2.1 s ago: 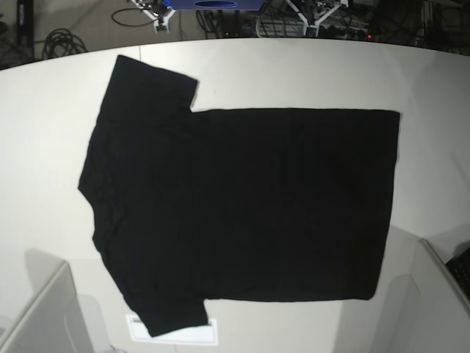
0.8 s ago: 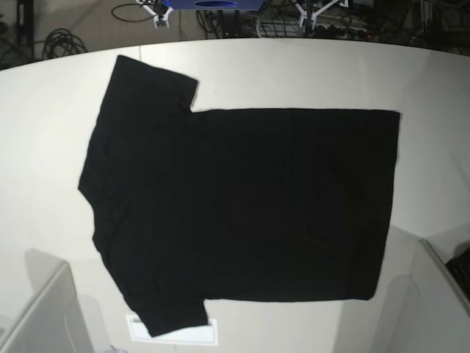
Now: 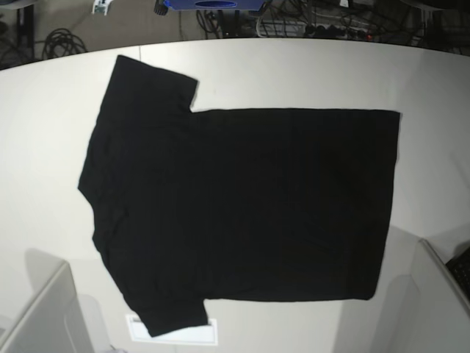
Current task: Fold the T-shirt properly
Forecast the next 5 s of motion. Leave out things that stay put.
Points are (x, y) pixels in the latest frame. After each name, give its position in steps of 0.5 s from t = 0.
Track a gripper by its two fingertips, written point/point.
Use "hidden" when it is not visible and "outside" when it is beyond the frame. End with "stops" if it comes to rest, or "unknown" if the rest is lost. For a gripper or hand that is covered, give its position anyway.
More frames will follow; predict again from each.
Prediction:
robot's left gripper: outside (372, 2)/(372, 2) (372, 43)/(371, 43) (416, 66)/(416, 66) (430, 66)/(416, 75) (406, 89)/(393, 95) (417, 97)/(406, 105) (413, 105)/(404, 115) (399, 124)/(387, 133) (389, 129)/(389, 129) (392, 101)/(392, 101)
robot's right gripper: outside (58, 37)/(58, 37) (86, 101)/(85, 101) (110, 119)/(101, 105) (104, 120)/(95, 104) (117, 115)/(109, 105) (113, 111)/(109, 106) (112, 108)/(111, 107) (112, 108)/(112, 107) (112, 109)/(112, 108) (101, 93)/(101, 93)

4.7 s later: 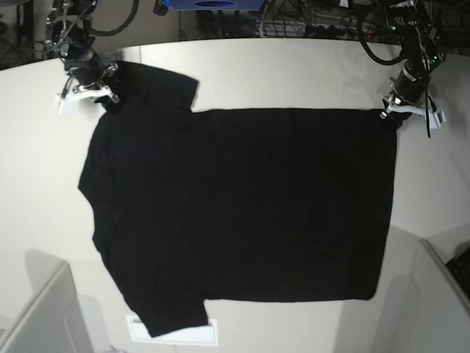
black T-shirt: (227, 198) (231, 189) (234, 185) (237, 202) (239, 215) (239, 219) stops
robot's left gripper: (390, 129)/(389, 129) (393, 95)/(393, 95) (397, 127)/(397, 128) (401, 142)/(401, 142) (396, 160)/(395, 160) (400, 178)/(400, 179) (401, 183)/(400, 184) (402, 187)/(401, 188) (400, 191)/(400, 191) (407, 185)/(398, 204) (414, 127)/(403, 148)
robot's right gripper: (112, 110)/(111, 110) (100, 94)/(100, 94) (104, 139)/(104, 139) (98, 175)/(98, 174) (95, 195)/(95, 195) (107, 214)/(106, 213) (103, 220)/(103, 220) (113, 226)/(113, 225) (114, 226)/(114, 225) (92, 224)/(86, 215) (82, 163)/(73, 147)

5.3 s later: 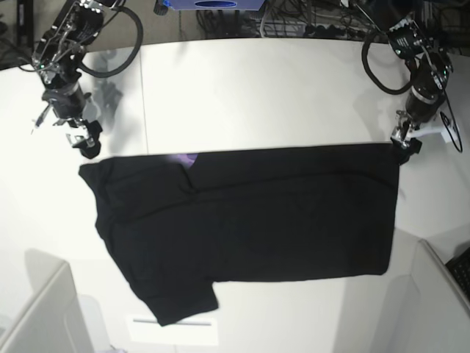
black T-shirt: (239, 220) (239, 220) (239, 220) (240, 209) (241, 199) (244, 176) (246, 151) (247, 136) stops
robot's left gripper: (407, 140)/(398, 161) (395, 153)/(391, 159) (392, 155)/(391, 156) (394, 154)/(393, 155) (399, 139)/(398, 139) (410, 96)/(409, 96) (411, 81)/(410, 81) (407, 72)/(406, 72) (408, 72)/(407, 72) (455, 60)/(432, 77) (445, 97)/(444, 97)
robot's right gripper: (85, 159)/(77, 143) (84, 160)/(80, 142) (85, 175)/(82, 157) (87, 171)/(87, 166) (81, 149)/(81, 148) (81, 107)/(81, 106) (88, 82)/(87, 80) (86, 77)/(85, 76) (86, 78)/(80, 67) (60, 94)/(55, 80) (117, 184)/(105, 172)

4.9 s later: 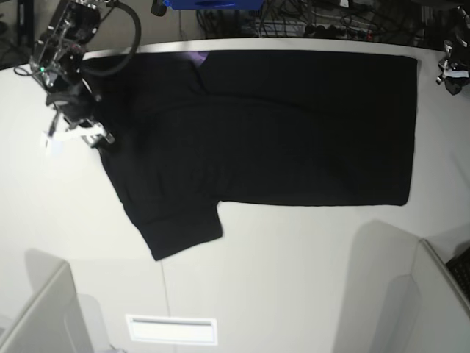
robot's left gripper: (459, 87)/(452, 93) (443, 111)/(443, 111) (444, 113)/(444, 113) (445, 114)/(445, 114) (451, 128)/(451, 128) (443, 172)/(428, 185) (416, 202)/(399, 213) (408, 202)/(390, 211) (392, 206)/(390, 206) (399, 185)/(398, 185) (391, 184)/(389, 185)
robot's right gripper: (104, 156)/(94, 143) (119, 249)/(100, 233) (139, 237)/(117, 228) (140, 232)/(128, 227) (132, 230)/(132, 230) (130, 232)/(130, 232) (130, 233)/(129, 233) (130, 234)/(129, 233) (128, 228)/(128, 228) (117, 226)/(116, 226) (113, 223)/(113, 223)

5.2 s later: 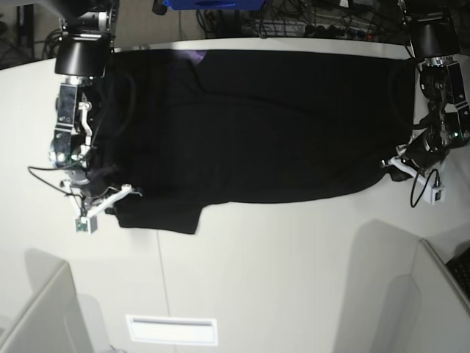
black T-shirt: (242, 131) (249, 132) (248, 116) (247, 104) (247, 99) (248, 97) (248, 95) (249, 93) (249, 92) (248, 94) (242, 110)
robot's left gripper: (394, 181)/(392, 181) (411, 211)/(410, 211) (404, 181)/(403, 181) (415, 139)/(413, 139) (414, 135)/(413, 135) (412, 129)/(411, 128) (410, 111)/(409, 110) (411, 103)/(409, 103) (436, 106)/(414, 105) (409, 112)/(409, 112) (383, 125)/(383, 125)
robot's right gripper: (113, 218)/(113, 218) (112, 214)/(112, 214) (95, 196)/(95, 196) (102, 156)/(101, 156) (96, 119)/(96, 119) (95, 107)/(94, 106) (91, 98)/(91, 98) (102, 86)/(102, 86) (106, 89)/(94, 83) (114, 112)/(114, 112) (104, 123)/(104, 122)

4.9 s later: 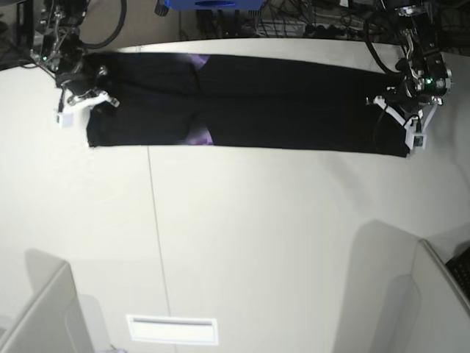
black T-shirt: (245, 104) (229, 135) (226, 140) (226, 140) (226, 139) (253, 138) (238, 138) (220, 139) (218, 139) stops
robot's left gripper: (386, 114)/(386, 114) (362, 144)/(362, 144) (407, 150)/(407, 150) (407, 137)/(382, 151) (378, 139)/(375, 140) (406, 137)/(404, 138) (348, 141)/(346, 141) (287, 150)/(284, 150) (268, 148)/(266, 147) (266, 152)/(264, 152) (260, 151)/(258, 151)
robot's right gripper: (108, 112)/(108, 112) (85, 157)/(84, 157) (95, 180)/(95, 180) (101, 173)/(101, 173) (102, 165)/(102, 165) stops

